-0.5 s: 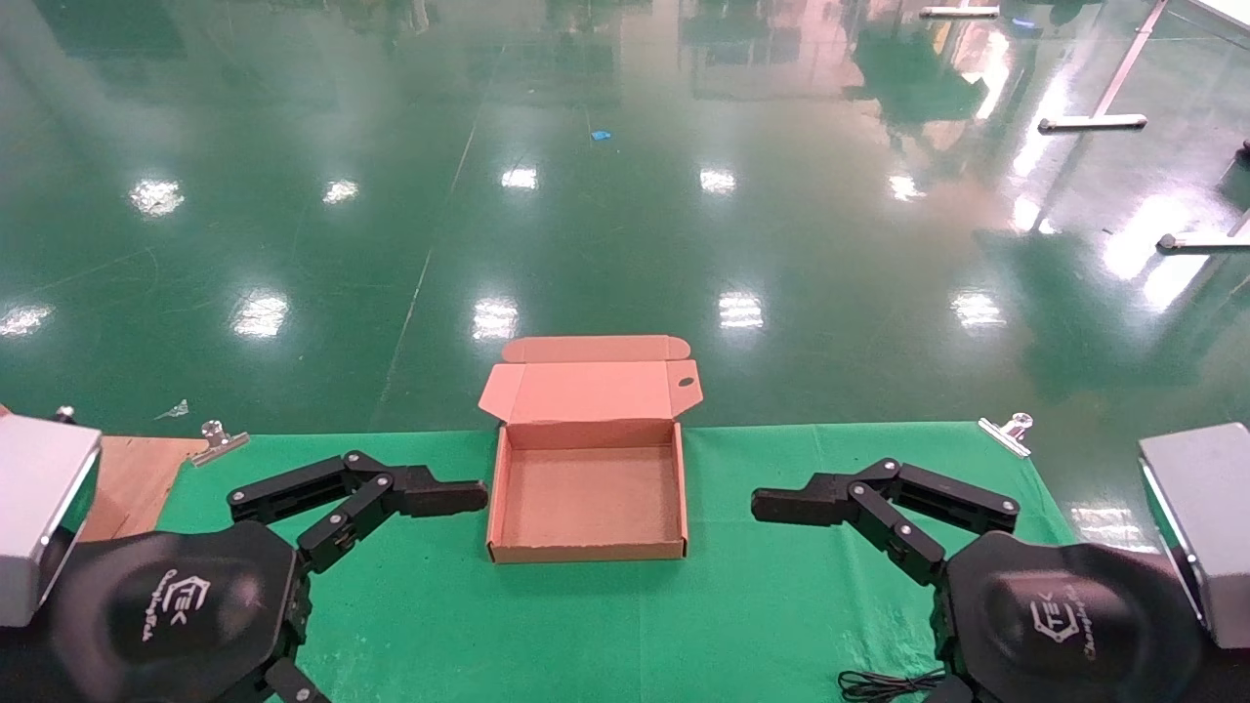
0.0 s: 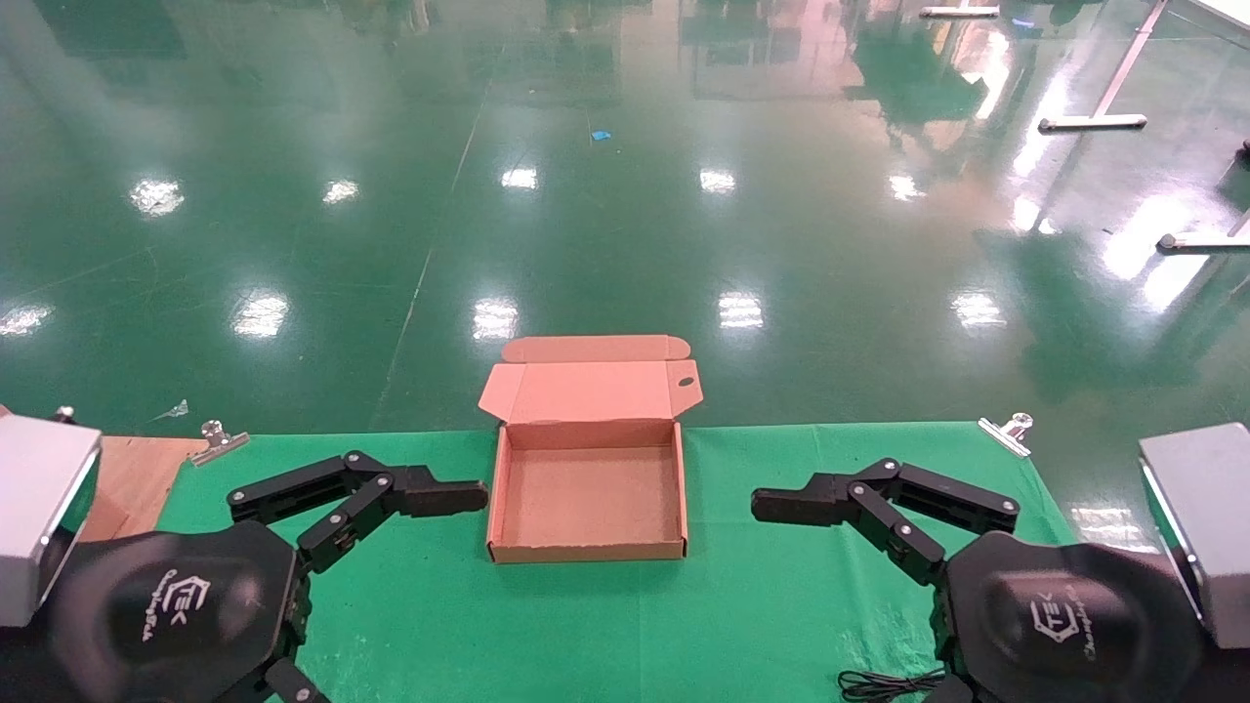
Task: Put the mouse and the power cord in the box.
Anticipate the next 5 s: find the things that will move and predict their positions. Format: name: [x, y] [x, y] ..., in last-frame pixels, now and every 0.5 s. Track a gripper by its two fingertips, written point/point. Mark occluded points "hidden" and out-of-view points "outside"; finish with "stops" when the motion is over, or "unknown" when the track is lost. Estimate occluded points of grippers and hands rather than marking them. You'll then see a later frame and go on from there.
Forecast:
black wired mouse: [1020, 697] [1020, 697] [1020, 697] [1020, 697] [1020, 697] [1020, 697] [1020, 697] [1020, 697] [1008, 699] [957, 641] [773, 475]
black bundled power cord: hidden hidden hidden hidden hidden hidden hidden hidden [262, 701] [262, 654] [393, 449]
robot's left gripper: [463, 696]/[467, 518] outside/[491, 577] outside/[405, 650] outside/[284, 669] outside/[266, 675] outside/[262, 679] outside/[265, 681] outside/[268, 699] outside [283, 652]/[288, 635] [390, 457]/[394, 442]
robot's right gripper: outside/[765, 556] outside/[750, 612] outside/[824, 665] outside/[887, 639] outside/[879, 638] outside/[873, 643] outside/[874, 647] outside/[879, 664] [890, 701]/[882, 683] [856, 601]/[854, 595] [754, 446]/[753, 441]

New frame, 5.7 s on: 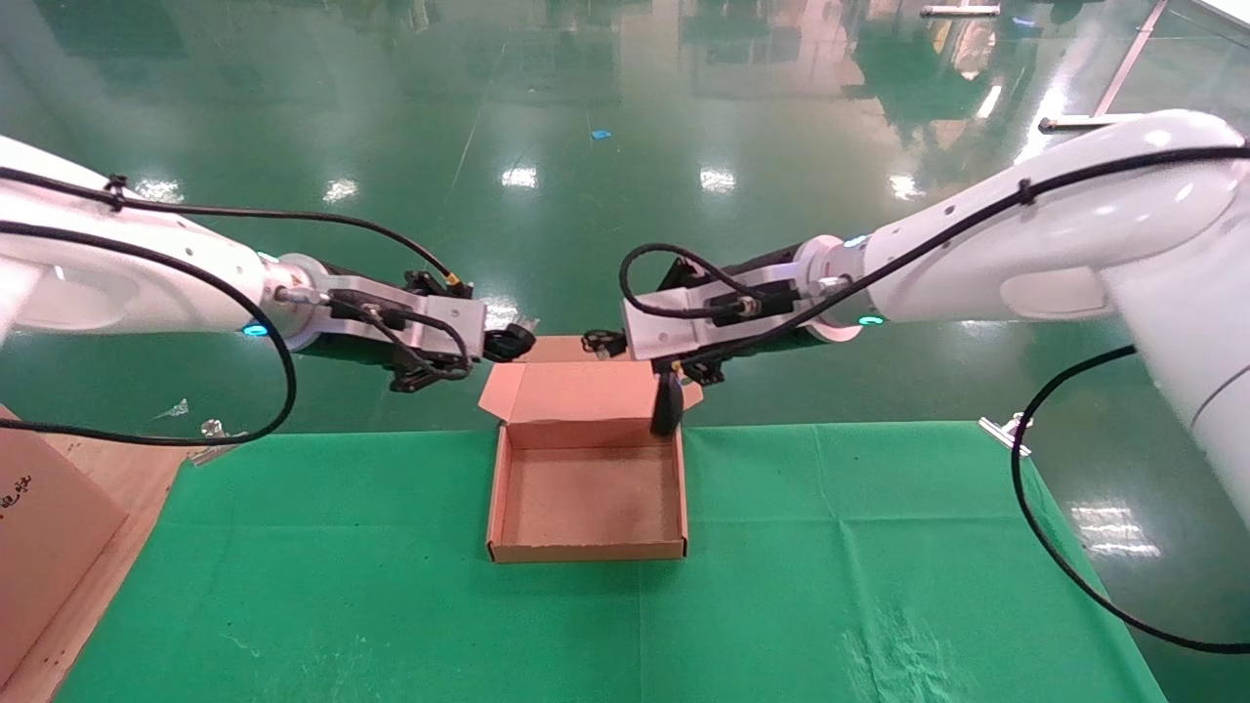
black wired mouse: [658, 391] [680, 399] [702, 407] [673, 422] [610, 443] [609, 458] [623, 472] [637, 486] stops
black bundled power cord: [467, 350] [510, 397] [553, 444] [576, 472] [586, 487] stops
robot's left gripper: [473, 370]/[475, 356] [545, 424]/[548, 412] [572, 456]/[575, 443] [560, 453]/[566, 427] [463, 446]/[468, 393] [410, 449]/[413, 381] [409, 449]/[411, 378] [433, 448]/[429, 376] [478, 445]/[456, 366] [497, 460]/[468, 369] [491, 542]/[470, 420]
robot's right gripper: [647, 361]/[646, 356] [663, 346]/[662, 341] [679, 367]/[678, 362] [647, 373]/[646, 368] [589, 394]/[587, 389] [579, 444]/[578, 439] [582, 461]/[579, 452] [579, 497]/[574, 461] [568, 560]/[578, 485] [594, 587]/[618, 486] [673, 636]/[693, 504]

